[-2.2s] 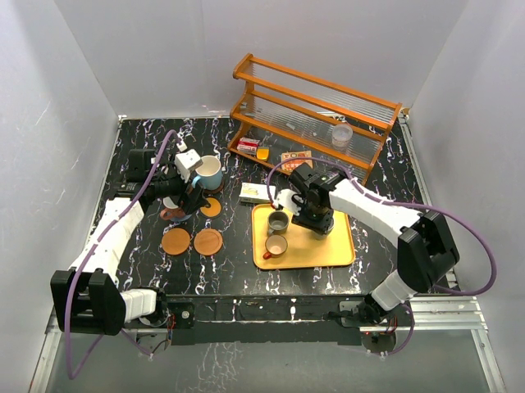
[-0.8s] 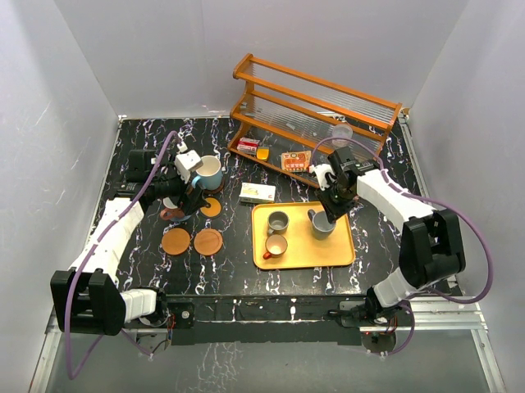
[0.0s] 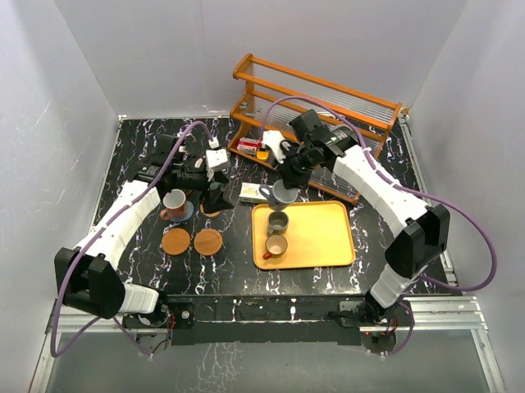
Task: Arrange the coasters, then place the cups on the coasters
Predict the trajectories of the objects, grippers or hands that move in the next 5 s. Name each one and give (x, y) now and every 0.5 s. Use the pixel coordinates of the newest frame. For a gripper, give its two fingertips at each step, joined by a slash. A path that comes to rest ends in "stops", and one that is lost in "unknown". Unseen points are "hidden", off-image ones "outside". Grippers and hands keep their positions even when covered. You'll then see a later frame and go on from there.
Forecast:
blue-grey mug: (281, 196) (261, 203) (257, 203) (255, 203) (252, 202) (224, 191) (216, 193) stops
robot's left gripper: (229, 182)/(235, 206) (242, 184)/(245, 203) (247, 194)/(247, 204) (249, 200)/(249, 203) (242, 197)/(242, 200) (213, 190)/(214, 193) (208, 195)/(210, 197) stops
robot's right gripper: (286, 186)/(287, 184) (263, 193)/(264, 191) (261, 194)/(261, 192) (261, 194)/(262, 192) (259, 195)/(262, 187) (268, 176)/(275, 166) (276, 183)/(283, 172) (277, 184)/(285, 174) stops

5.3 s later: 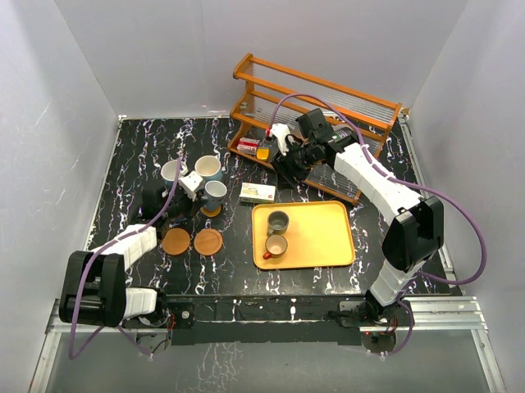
robot's left gripper: (204, 197)/(206, 200) (201, 203)/(205, 207) (199, 205)/(202, 208) (197, 205)/(200, 208) (192, 202)/(200, 209) (185, 183)/(200, 197) (213, 177)/(226, 197) (253, 190)/(264, 209) (276, 203)/(284, 219) (275, 211)/(278, 218) (276, 212)/(277, 214)
robot's right gripper: (279, 187)/(286, 177) (279, 187)/(286, 177) (279, 188)/(286, 178) (279, 187)/(286, 177) (287, 200)/(294, 189) (297, 197)/(307, 186) (310, 196)/(330, 179) (327, 192)/(349, 177) stops

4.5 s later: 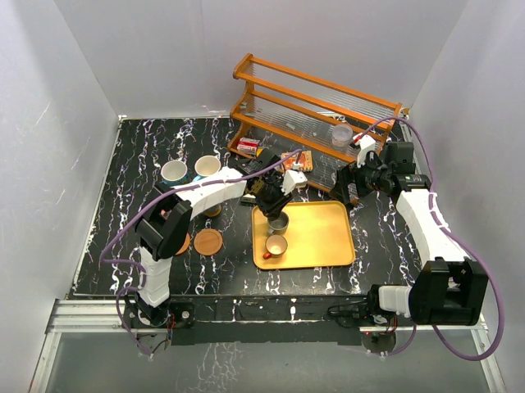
small grey-green mug: (277, 223) (277, 223) (274, 223) (260, 225) (220, 225) (185, 230) (174, 237) stops
robot's left gripper: (275, 212)/(278, 217) (276, 212)/(277, 215) (274, 217)/(275, 219) (268, 215)/(268, 217) (228, 212)/(229, 214) (185, 221)/(186, 222) (175, 226)/(175, 228) (174, 229)/(175, 230) (173, 226)/(174, 228) (173, 228)/(173, 230) (172, 227)/(174, 233)

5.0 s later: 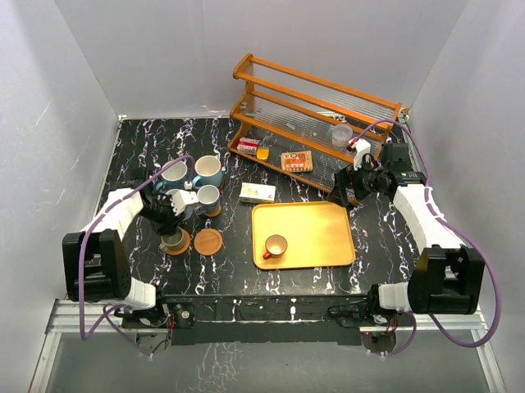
small orange cup with red handle: (276, 246) (276, 246) (276, 246) (276, 246) (276, 246) (271, 244) (252, 232) (225, 224) (214, 230) (203, 236) (203, 237)
robot's left gripper: (172, 227)/(174, 233) (177, 200)/(185, 214) (234, 200)/(240, 217) (270, 226)/(275, 244) (273, 230)/(276, 239) (274, 236)/(274, 238) (259, 220)/(260, 222) (216, 217)/(216, 219) (204, 225)/(205, 226) stops

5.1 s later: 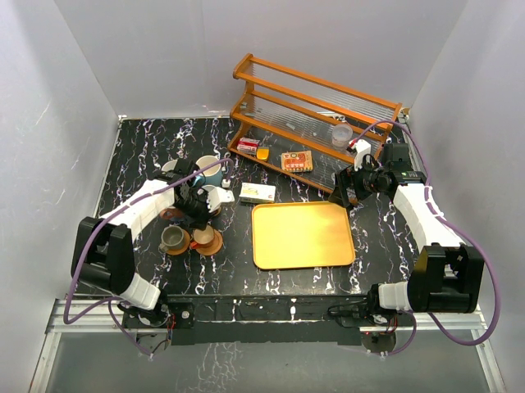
robot's left gripper: (204, 227)/(204, 229) (204, 228)/(205, 231) (203, 225)/(205, 233) (199, 202)/(206, 222) (168, 160)/(195, 179) (138, 151)/(171, 156) (139, 151)/(172, 153) (154, 148)/(185, 155) (154, 150)/(185, 156) (152, 149)/(182, 157) (148, 147)/(179, 154)
robot's right gripper: (329, 198)/(350, 186) (329, 198)/(350, 186) (329, 198)/(350, 186) (329, 199)/(350, 187) (329, 198)/(350, 186) (328, 166)/(354, 151) (337, 143)/(369, 133) (330, 143)/(361, 132) (332, 145)/(363, 135) stops

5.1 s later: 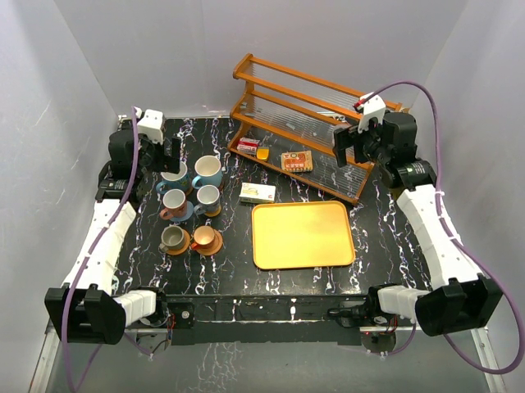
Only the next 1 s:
robot's left gripper: (147, 146)/(179, 153) (137, 145)/(172, 149) (133, 146)/(168, 150)
robot's right gripper: (335, 148)/(366, 136) (341, 148)/(374, 136) (345, 148)/(378, 135)

